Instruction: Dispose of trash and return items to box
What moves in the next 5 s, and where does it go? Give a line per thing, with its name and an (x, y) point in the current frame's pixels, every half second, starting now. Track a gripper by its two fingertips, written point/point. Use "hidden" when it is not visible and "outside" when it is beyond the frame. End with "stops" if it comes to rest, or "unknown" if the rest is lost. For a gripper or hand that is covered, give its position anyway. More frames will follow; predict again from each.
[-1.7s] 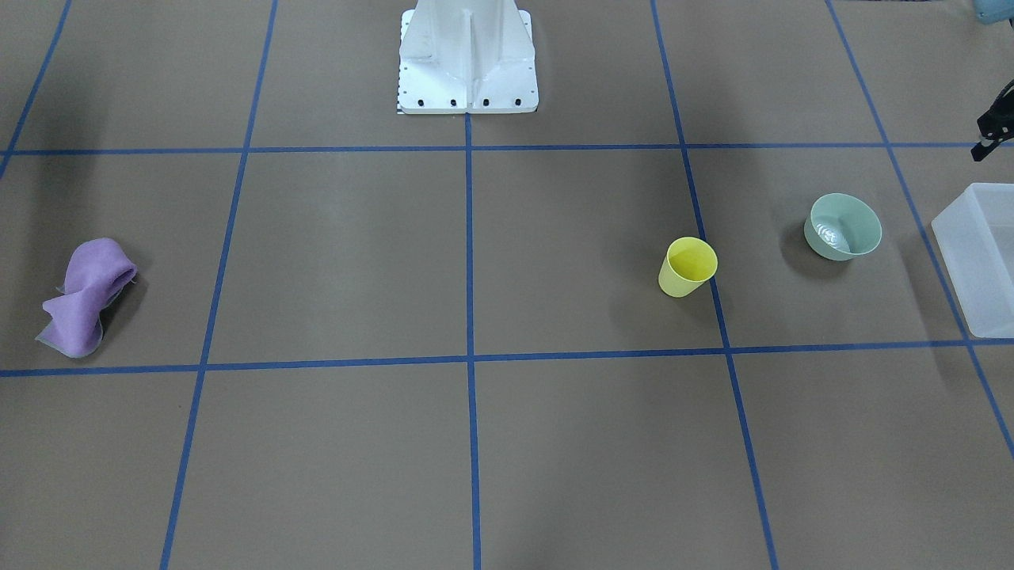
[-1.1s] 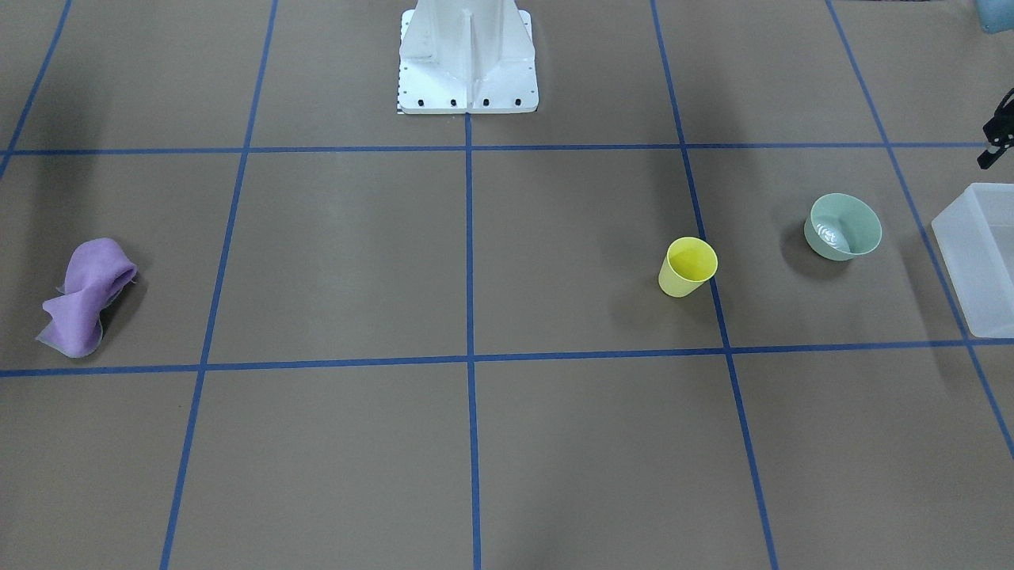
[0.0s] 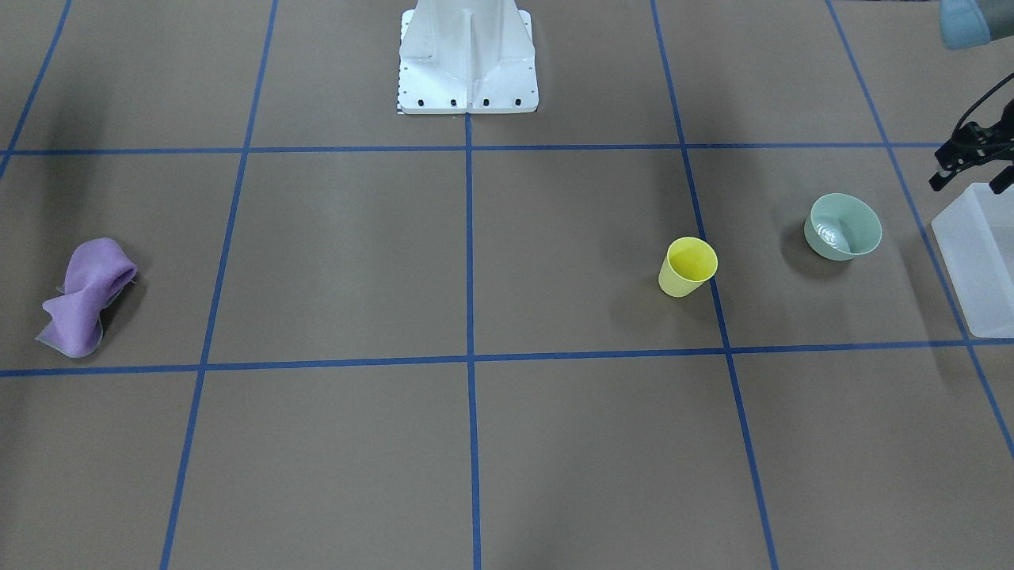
pale green bowl: (843, 226) (843, 226) (843, 226) (846, 225) (864, 218) (881, 210) hidden hidden hidden hidden hidden
robot's left gripper: (1001, 191)/(943, 186) (892, 210)/(839, 211) (843, 221)/(793, 223) (820, 234)/(776, 238) (795, 236)/(788, 237) (817, 207)/(816, 207) (974, 211)/(972, 211) outside outside outside outside
robot's right gripper: outside outside outside outside outside outside outside (28, 230)/outside (78, 250)/(17, 260) (108, 268)/(48, 274) (133, 278)/(75, 282)

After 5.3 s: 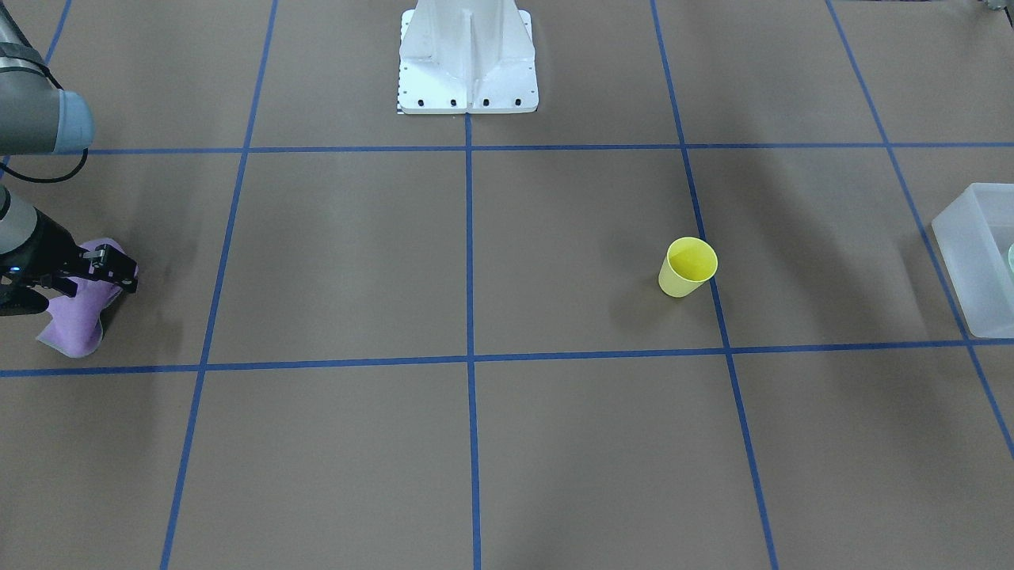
yellow cup: (688, 266) (688, 266) (688, 266) (688, 266) (688, 266) (688, 266) (688, 266) (688, 266) (759, 254) (863, 236) (967, 218)
robot's left gripper: outside outside/(1012, 253) (981, 259)/(934, 262) (871, 269)/(827, 277) (796, 257)/(750, 269) (762, 253)/(715, 266) (747, 252)/(700, 265) (729, 252)/(685, 264) (700, 253)/(695, 254) (769, 242)/(767, 242) (971, 224)/(969, 224)
robot's right gripper: (141, 279)/(86, 283) (126, 281)/(112, 282) (108, 276)/(107, 276) (22, 254)/(21, 254) outside outside outside outside outside outside outside

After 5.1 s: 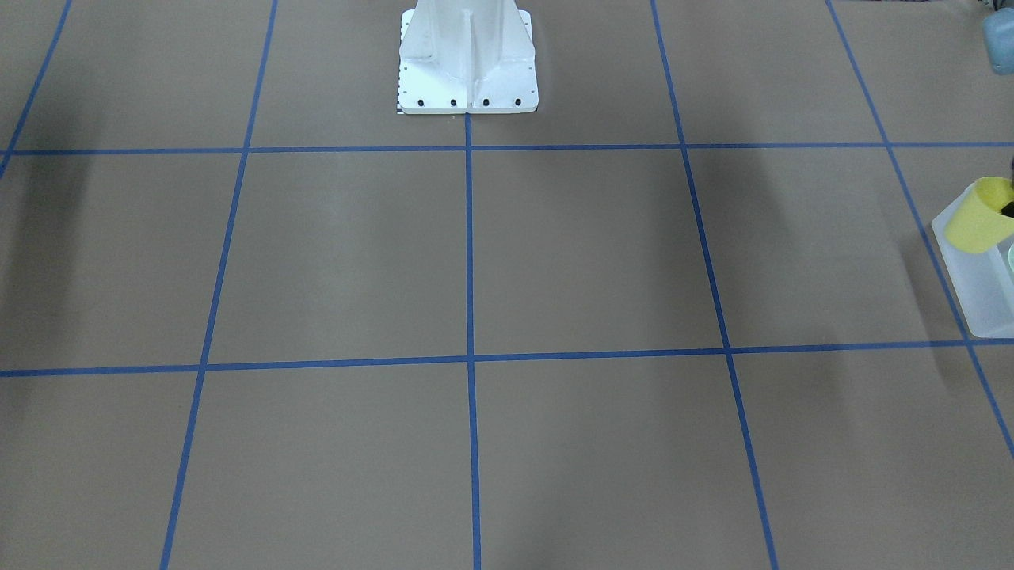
robot's left gripper: (998, 221)/(996, 221) outside outside outside outside outside outside outside outside outside outside/(985, 207)

